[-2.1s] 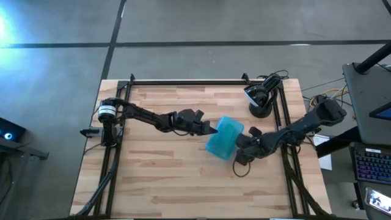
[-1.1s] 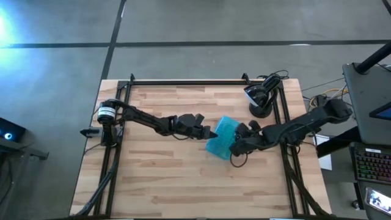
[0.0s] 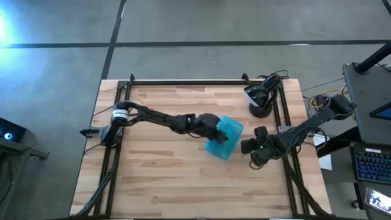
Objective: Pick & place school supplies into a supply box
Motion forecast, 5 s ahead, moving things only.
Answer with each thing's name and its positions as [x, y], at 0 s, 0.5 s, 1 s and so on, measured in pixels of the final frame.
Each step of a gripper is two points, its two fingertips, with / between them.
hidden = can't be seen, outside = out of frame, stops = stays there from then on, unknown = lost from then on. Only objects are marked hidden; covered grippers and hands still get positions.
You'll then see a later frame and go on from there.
translucent blue supply box: [224, 138] [220, 138] [218, 138] [219, 137] [218, 137] [218, 136] [217, 136] [217, 136] [212, 142] [207, 142] [207, 142]
robot's left gripper: [225, 137]/[227, 138] [220, 141]/[223, 142] [220, 140]/[222, 141] [220, 138]/[223, 140] [220, 139]/[222, 141] [221, 140]/[223, 141] [218, 124]/[221, 126] [202, 121]/[205, 123] [196, 140]/[199, 142] [182, 133]/[185, 135] [188, 123]/[190, 125]
robot's right gripper: [248, 141]/[249, 141] [241, 147]/[242, 147] [236, 141]/[237, 141] [233, 143]/[234, 143] [231, 141]/[232, 142] [234, 141]/[235, 141] [240, 137]/[241, 137] [236, 137]/[237, 137] [226, 135]/[227, 134] [229, 134]/[231, 134] [245, 133]/[246, 132]

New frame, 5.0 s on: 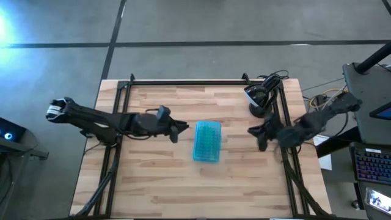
robot's left gripper: [187, 123]/[189, 125] [189, 128]/[189, 130] [179, 122]/[179, 124] [169, 118]/[169, 120] [165, 123]/[165, 125] [160, 128]/[161, 130] [156, 124]/[157, 126] [152, 114]/[153, 116] stops
robot's right gripper: [247, 132]/[248, 131] [239, 146]/[239, 145] [246, 140]/[246, 139] [249, 139]/[249, 138] [249, 139]/[248, 137] [249, 137]/[249, 136] [249, 137]/[248, 135] [248, 133]/[248, 132] stops

